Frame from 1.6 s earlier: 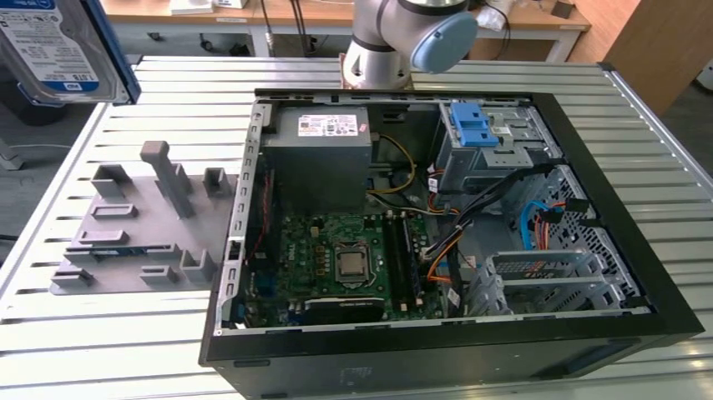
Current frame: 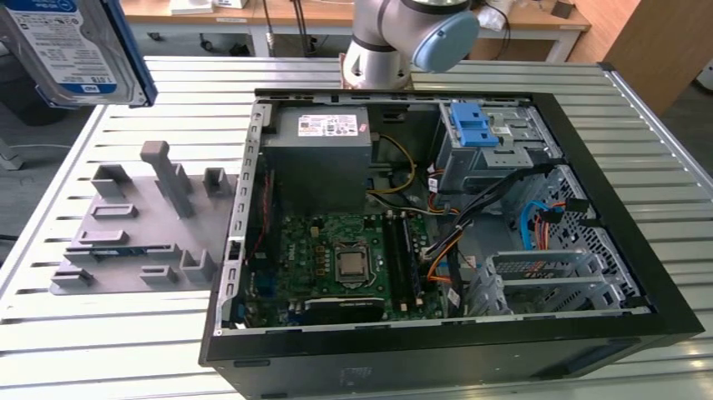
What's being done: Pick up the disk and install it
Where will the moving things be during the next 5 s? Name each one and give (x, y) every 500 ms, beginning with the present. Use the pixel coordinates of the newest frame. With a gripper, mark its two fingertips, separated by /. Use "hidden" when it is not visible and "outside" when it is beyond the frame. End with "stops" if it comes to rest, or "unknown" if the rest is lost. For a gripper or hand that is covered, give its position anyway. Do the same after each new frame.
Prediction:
hard disk in blue caddy: (64, 34) (64, 39) (64, 43) (64, 47) (78, 49) (92, 51) (104, 52) (113, 53) (120, 53) (123, 53) (127, 53)
gripper: outside outside outside outside outside/(7, 14) (40, 1)/(25, 16) (55, 2)/(40, 17) (66, 2)/(52, 17) (72, 2)/(58, 17) (75, 3)/(62, 17) (79, 3)/(66, 17)

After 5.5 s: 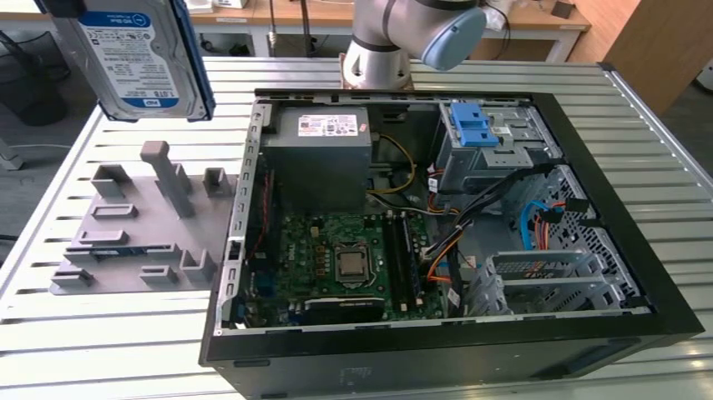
hard disk in blue caddy: (133, 53) (136, 53) (139, 53) (145, 54) (152, 55) (160, 55) (164, 60) (168, 63) (177, 64) (185, 65) (193, 65)
gripper: (85, 3)/(72, 17) (90, 3)/(77, 17) (93, 3)/(81, 17) (99, 3)/(86, 18) (110, 3)/(98, 18) (117, 4)/(106, 19) (119, 9)/(108, 24) (123, 13)/(112, 28) (132, 14)/(122, 30) (141, 15)/(131, 30) (151, 15)/(141, 30)

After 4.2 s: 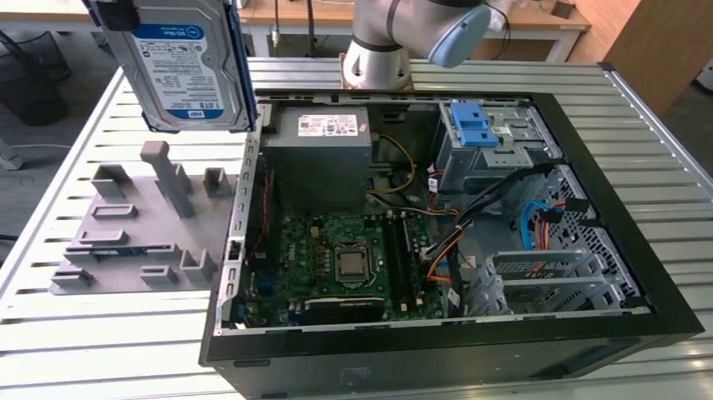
hard disk in blue caddy: (180, 64) (188, 65) (196, 65) (204, 65) (211, 66) (218, 66) (223, 66) (225, 68) (225, 73) (247, 74) (269, 74)
gripper: (136, 14)/(126, 30) (145, 15)/(135, 30) (155, 15)/(146, 30) (164, 15)/(155, 31) (172, 15)/(163, 31) (179, 16)/(171, 31) (185, 16)/(177, 31) (187, 17)/(180, 32) (186, 23)/(178, 39) (200, 26)/(193, 42) (227, 26)/(222, 43)

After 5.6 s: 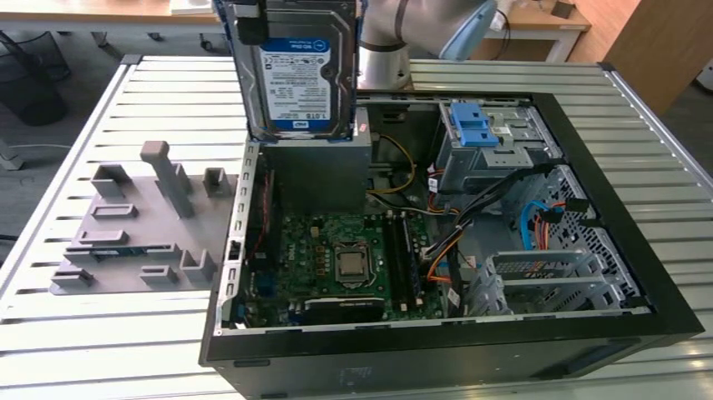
hard disk in blue caddy: (295, 74) (321, 75) (346, 76) (363, 76) (381, 77) (390, 78) (394, 80) (398, 83) (401, 84) stops
gripper: (259, 27)/(256, 43) (286, 28)/(284, 44) (312, 29)/(311, 44) (337, 29)/(338, 45) (353, 30)/(354, 45) (353, 30)/(355, 46) (356, 35)/(358, 51) (364, 37)/(367, 54) stops

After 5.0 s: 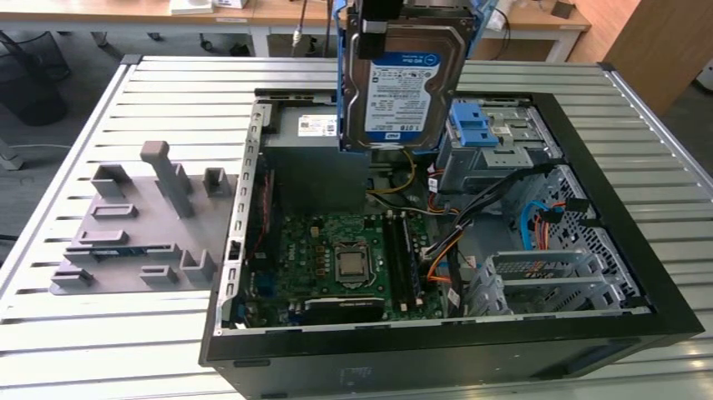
hard disk in blue caddy: (402, 88) (404, 91) (405, 96) (408, 98) (416, 99) (417, 105) (419, 113) (421, 125) (423, 137) (429, 145) (436, 151)
gripper: (366, 41)/(369, 57) (367, 43)/(369, 60) (367, 48)/(370, 65) (370, 50)/(372, 68) (377, 51)/(380, 69) (378, 55)/(381, 73) (380, 65)/(383, 84) (382, 78)/(386, 99) (384, 88)/(388, 109) (388, 94)/(392, 116) (397, 97)/(402, 120)

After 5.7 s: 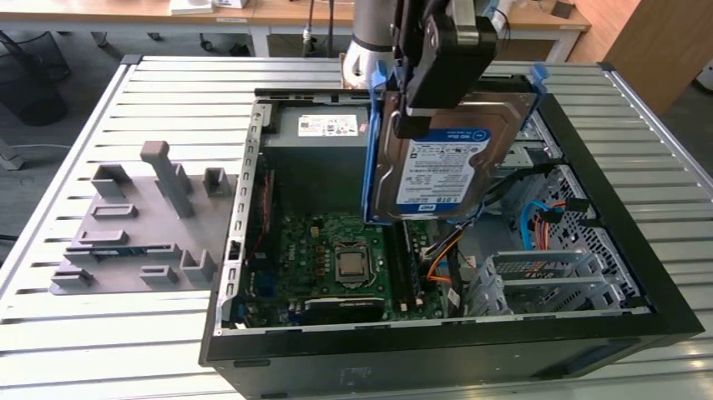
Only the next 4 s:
hard disk in blue caddy: (446, 159) (454, 166) (462, 173) (467, 183) (471, 194) (478, 197) (485, 200) (494, 203) (504, 206)
gripper: (403, 110)/(409, 134) (408, 120)/(413, 145) (420, 123)/(426, 148) (424, 133)/(431, 159) (427, 144)/(434, 171) (433, 148)/(440, 175) (444, 150)/(452, 177) (454, 153)/(463, 180) (464, 156)/(473, 183)

